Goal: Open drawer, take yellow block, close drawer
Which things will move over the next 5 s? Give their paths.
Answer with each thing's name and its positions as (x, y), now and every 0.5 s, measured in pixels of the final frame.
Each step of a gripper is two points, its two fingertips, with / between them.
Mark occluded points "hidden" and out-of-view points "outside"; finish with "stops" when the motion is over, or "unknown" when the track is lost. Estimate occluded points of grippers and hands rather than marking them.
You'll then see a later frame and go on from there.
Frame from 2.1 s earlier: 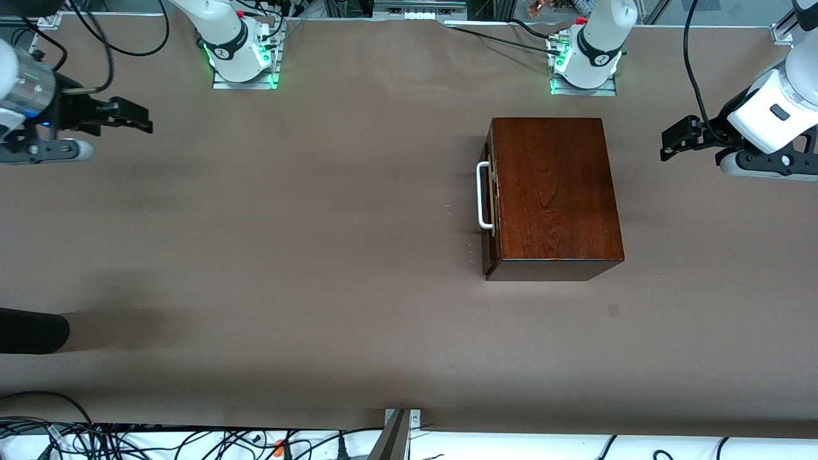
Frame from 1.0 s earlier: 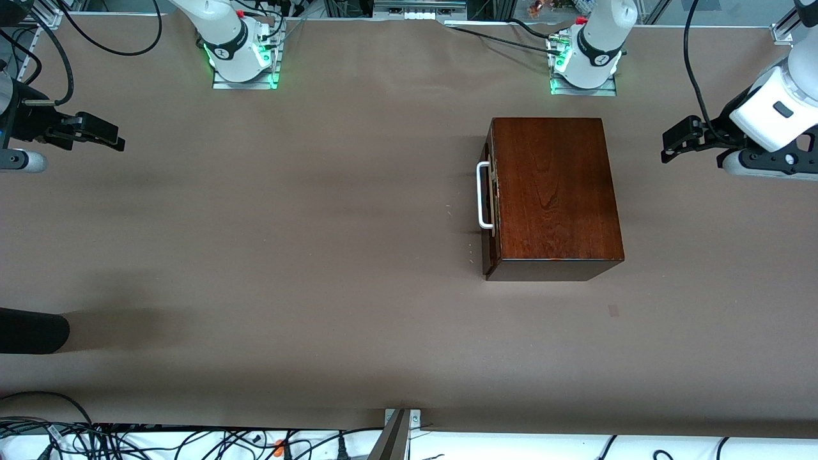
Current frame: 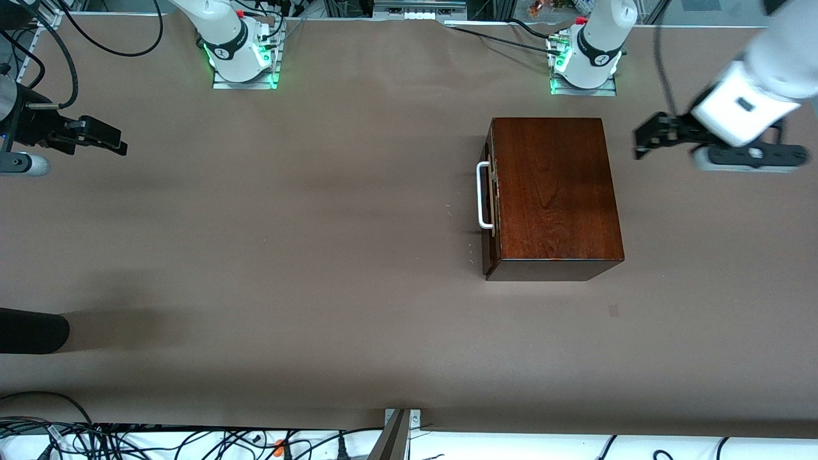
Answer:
wooden drawer with white handle: (538, 197) (538, 197) (538, 197) (538, 197) (538, 197) (538, 197) (538, 197) (538, 197) (529, 197) (516, 197) (502, 197)
robot's left gripper: (639, 154)/(691, 156) (527, 142)/(576, 141) (454, 137)/(499, 135) (436, 161)/(476, 161) (439, 180)/(476, 181) (446, 192)/(481, 191) (447, 198)/(481, 196) (448, 202)/(482, 199) (440, 200)/(474, 199) (425, 200)/(459, 199) (409, 200)/(443, 198)

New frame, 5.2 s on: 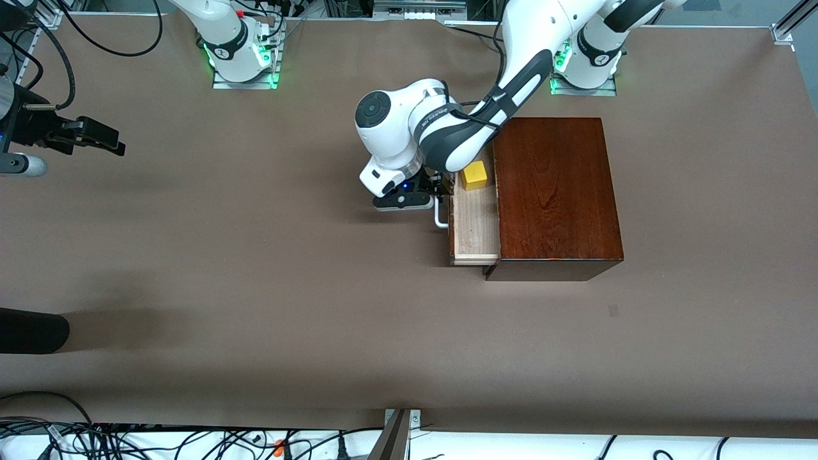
wooden drawer with white handle: (496, 197) (477, 197) (468, 197) stops
yellow block: (474, 175) (454, 175) (444, 176) stops
robot's left gripper: (405, 201)/(439, 199) (385, 200)/(419, 198) (376, 198)/(411, 197) (359, 183)/(398, 182) (410, 187)/(453, 180) (496, 200)/(542, 190) (606, 182)/(657, 180) (671, 155)/(722, 160) stops
robot's right gripper: (73, 150)/(121, 151) (73, 150)/(121, 151) (73, 150)/(121, 151) (83, 154)/(130, 156) (106, 168)/(150, 171) (153, 150)/(194, 167) (275, 160)/(305, 188) (382, 160)/(404, 192) (426, 173)/(442, 205) (432, 158)/(446, 190) (427, 154)/(439, 187)

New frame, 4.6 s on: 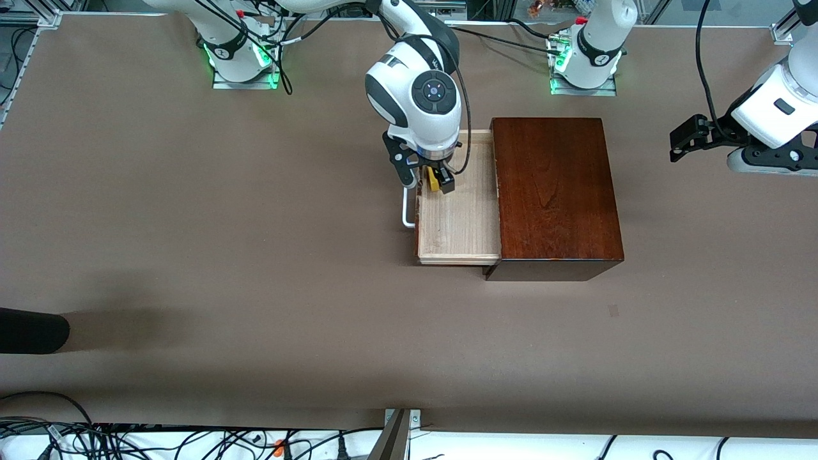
yellow block: (438, 176) (438, 176) (438, 176) (438, 176) (440, 176) (445, 170) (367, 180) (277, 202) (209, 232) (204, 241) (214, 242)
robot's left gripper: (673, 157)/(727, 160) (673, 157)/(727, 160) (672, 157)/(726, 160) (671, 157)/(725, 160) (671, 157)/(725, 160) (671, 157)/(725, 160) (670, 156)/(724, 160) (637, 152)/(690, 160) (564, 134)/(613, 151) (457, 136)/(492, 164) (392, 131)/(394, 166)
robot's right gripper: (429, 155)/(443, 187) (428, 154)/(439, 188) (432, 154)/(443, 188) (434, 159)/(444, 192) (437, 165)/(444, 186) (444, 158)/(451, 178) (381, 146)/(395, 166) (260, 198)/(279, 214) (185, 231)/(207, 237) (189, 242)/(210, 239) (203, 247)/(223, 244)

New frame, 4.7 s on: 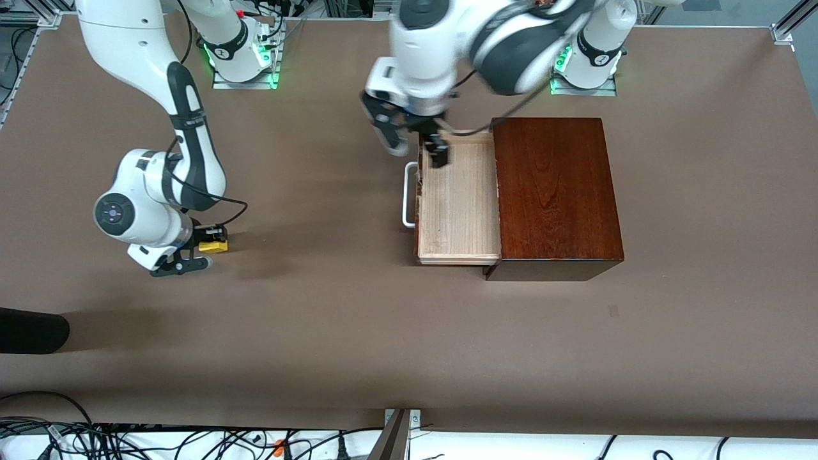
wooden drawer with white handle: (465, 197) (465, 197) (465, 197) (465, 197) (466, 197) (474, 197) (492, 197) (509, 197) (525, 197) (538, 197) (538, 197)
robot's left gripper: (414, 132)/(435, 165) (393, 142)/(387, 177) (405, 165)/(397, 198) (409, 170)/(402, 203) (415, 172)/(411, 206) (424, 174)/(423, 208) (438, 176)/(438, 211) (449, 175)/(451, 211) (485, 181)/(489, 217) (487, 180)/(492, 216) (464, 175)/(483, 208)
robot's right gripper: (200, 243)/(220, 240) (203, 248)/(223, 245) (199, 251)/(232, 250) (159, 251)/(197, 249) (98, 225)/(140, 225) (59, 182)/(108, 178) (69, 170)/(115, 166) (38, 155)/(87, 154) (42, 152)/(91, 151) stops

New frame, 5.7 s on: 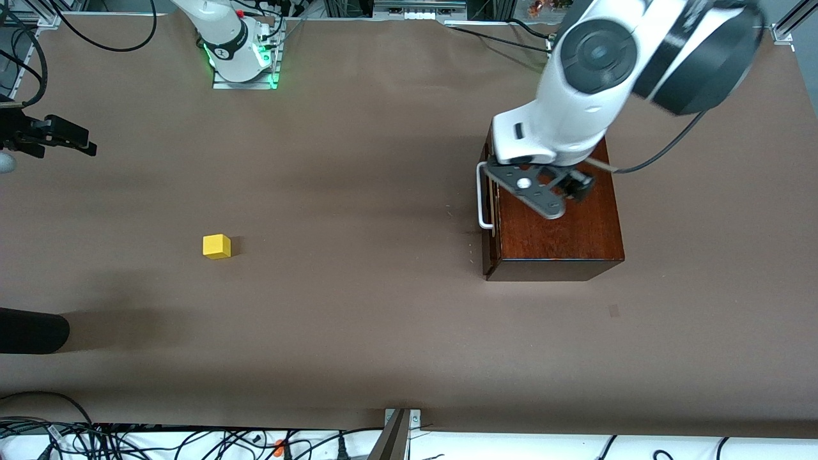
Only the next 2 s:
robot's left gripper: (519, 165)/(560, 194) (563, 160)/(616, 172) (639, 156)/(693, 170) (656, 142)/(707, 154) (661, 139)/(713, 143)

